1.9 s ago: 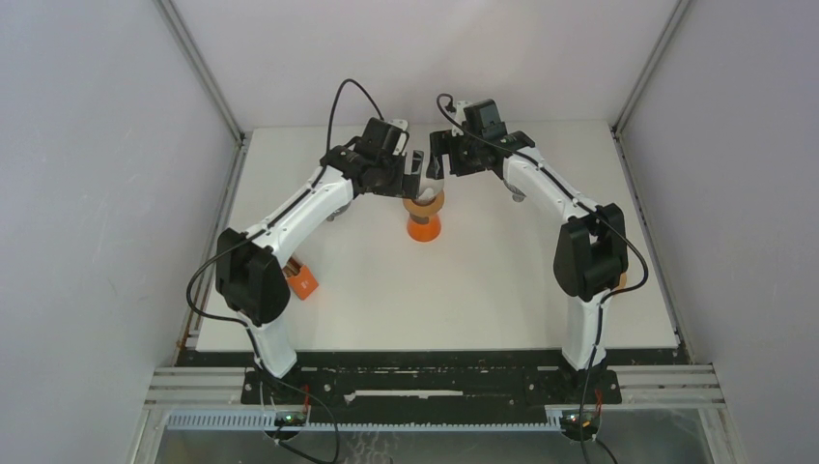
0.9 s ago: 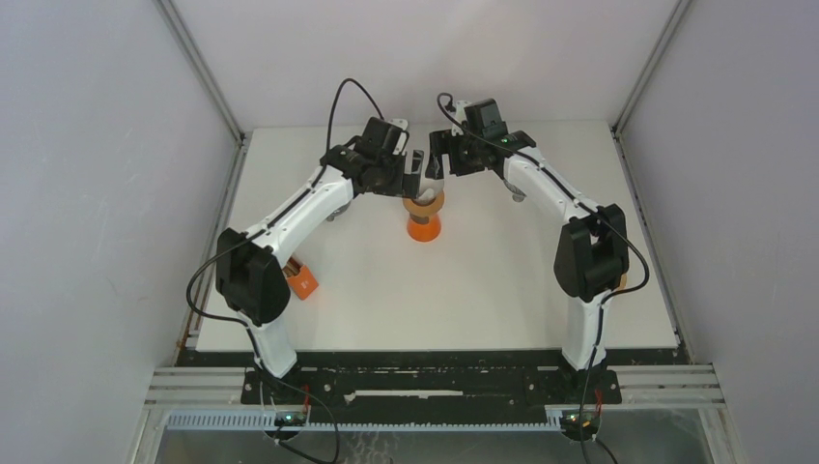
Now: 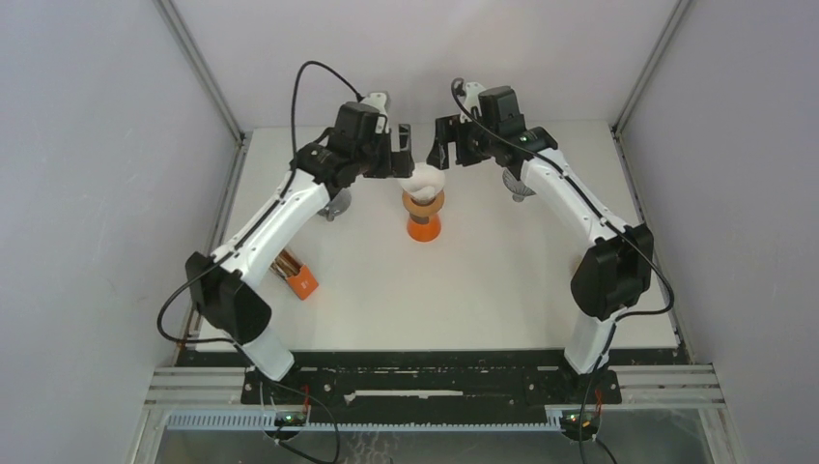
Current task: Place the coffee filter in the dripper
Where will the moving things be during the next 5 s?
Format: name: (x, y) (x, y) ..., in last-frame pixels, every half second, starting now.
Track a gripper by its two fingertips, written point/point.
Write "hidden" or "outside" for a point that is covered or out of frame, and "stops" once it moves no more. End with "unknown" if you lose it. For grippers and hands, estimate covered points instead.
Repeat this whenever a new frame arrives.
glass pitcher: (334, 200) (334, 200) (334, 200) (334, 200) (343, 211) (353, 223) (364, 236) (394, 252) (424, 268) (434, 274) (432, 274)
robot's left gripper: (376, 164)/(412, 165) (334, 192)/(369, 186) (307, 205)/(339, 193) (313, 219)/(337, 210) (327, 209)/(334, 207) (337, 218)/(342, 218) (357, 254)/(362, 253) (387, 280)/(391, 282) (415, 286)/(419, 290) (408, 277)/(421, 290) (390, 264)/(410, 280)
robot's right gripper: (429, 160)/(457, 153) (446, 181)/(474, 174) (482, 200)/(514, 192) (493, 207)/(526, 200) (494, 208)/(527, 201) (495, 212)/(528, 205) (505, 232)/(537, 225) (505, 245)/(536, 239) (507, 248)/(539, 242) (505, 249)/(536, 243) (503, 255)/(535, 250)

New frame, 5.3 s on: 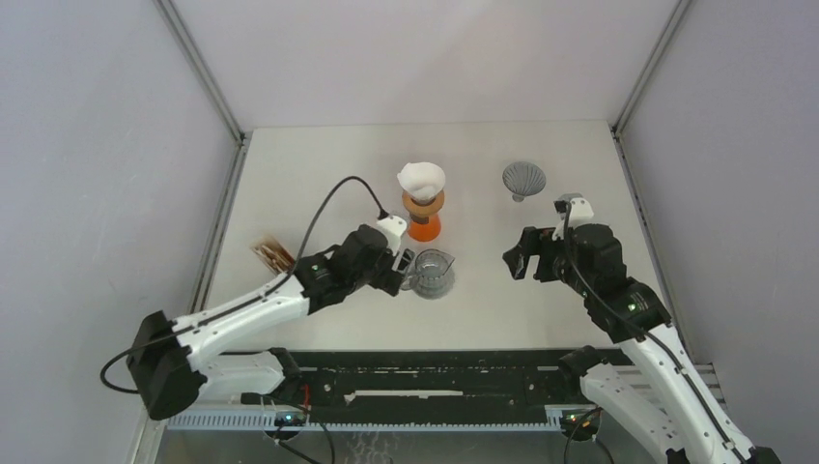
wooden ring holder: hidden (598, 274) (598, 274) (598, 274) (598, 274) (598, 274) (598, 271) (589, 261) (554, 245) (506, 239) (461, 237)
robot's left gripper: (377, 258)/(404, 274) (309, 248)/(349, 254) (283, 251)/(324, 253) (278, 251)/(319, 253) (278, 251)/(320, 253) (277, 251)/(319, 253) (276, 250)/(318, 252) (275, 250)/(316, 252) (282, 249)/(322, 251) (292, 249)/(331, 250) (310, 241)/(345, 239)
robot's right gripper: (506, 254)/(539, 251) (519, 253)/(556, 256) (565, 244)/(597, 265) (599, 270)/(615, 302) (607, 275)/(613, 308) (611, 270)/(611, 298) (603, 276)/(603, 288) (594, 265)/(594, 268) (558, 249)/(559, 251) (517, 240)/(517, 242) (472, 238)/(472, 240)

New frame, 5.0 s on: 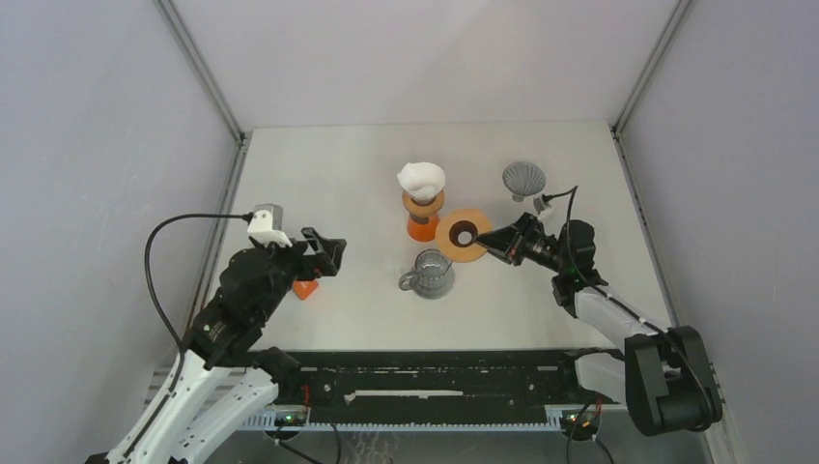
wooden ring holder: (463, 236) (440, 248) (427, 257) (427, 259) stops
robot's left gripper: (309, 242)/(343, 240) (338, 242)/(369, 238) (350, 243)/(380, 239) (352, 246)/(381, 241) (355, 245)/(384, 240) (358, 246)/(387, 242) (361, 248)/(390, 244) (364, 253)/(394, 250) (325, 243)/(360, 244) (301, 241)/(341, 245) (296, 240)/(335, 243)
robot's right gripper: (474, 238)/(474, 239) (447, 250)/(448, 252) (436, 258)/(437, 259) (436, 260)/(437, 262) (439, 261)/(440, 263) (444, 263)/(447, 267) (451, 263)/(460, 269) (474, 232)/(496, 239) (529, 193)/(550, 207) (537, 181)/(549, 196) (534, 178)/(543, 191)

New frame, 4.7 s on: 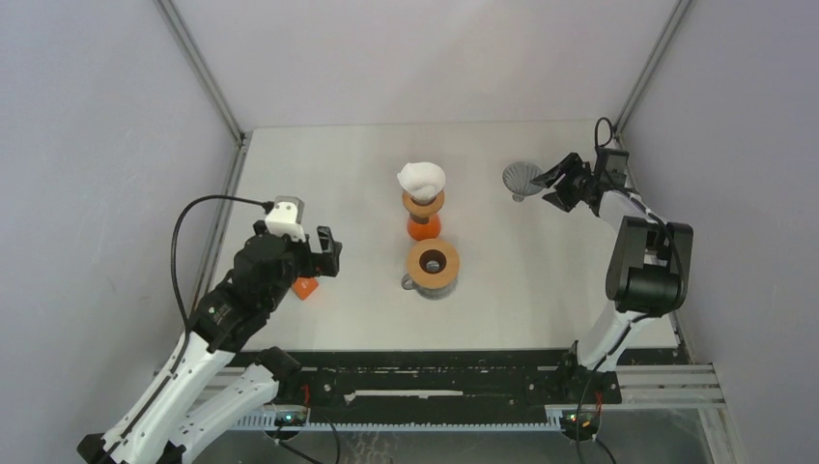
ribbed glass dripper: (523, 181) (523, 181) (524, 182) (521, 180) (502, 189) (467, 222) (440, 243) (432, 247) stops
robot's left gripper: (299, 239)/(339, 243) (293, 239)/(333, 241) (292, 238)/(331, 238) (295, 240)/(333, 240) (305, 244)/(340, 242) (326, 247)/(356, 242) (355, 244)/(383, 240) (373, 245)/(397, 241) (385, 245)/(407, 243) (387, 245)/(410, 243) (394, 240)/(415, 238)
robot's right gripper: (535, 180)/(546, 195) (535, 176)/(543, 188) (536, 185)/(537, 186) (533, 185)/(533, 185) (515, 195)/(515, 195) (479, 226)/(479, 226) (453, 242)/(453, 242) stops

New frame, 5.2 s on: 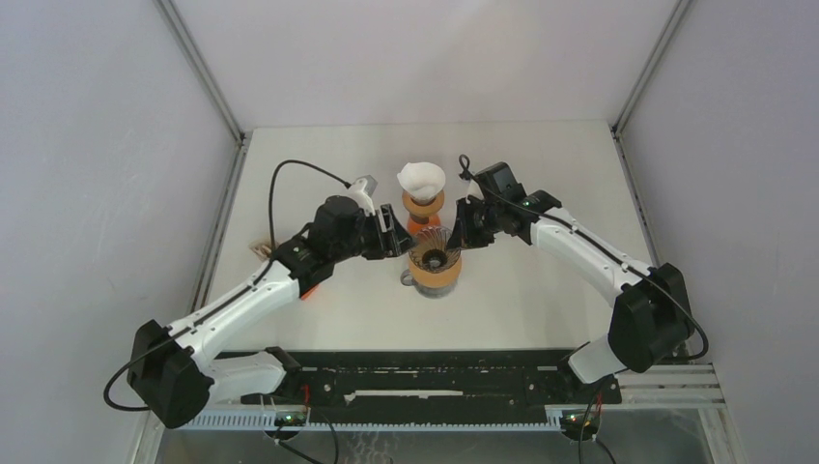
robot's left gripper: (397, 243)/(417, 241) (409, 247)/(420, 246) (417, 247)/(419, 247) (418, 247)/(420, 247) (416, 251)/(421, 251) (411, 245)/(425, 246) (397, 234)/(418, 233) (341, 227)/(376, 223) (285, 247)/(321, 232) (271, 254)/(296, 239) (276, 263)/(293, 252)
robot's right gripper: (450, 247)/(450, 247) (448, 247)/(448, 247) (448, 247)/(448, 247) (448, 248)/(448, 248) (447, 248)/(447, 248) (448, 253)/(455, 253) (447, 248)/(463, 248) (456, 240)/(480, 238) (489, 242)/(521, 236) (513, 242)/(549, 239) (513, 244)/(549, 241)

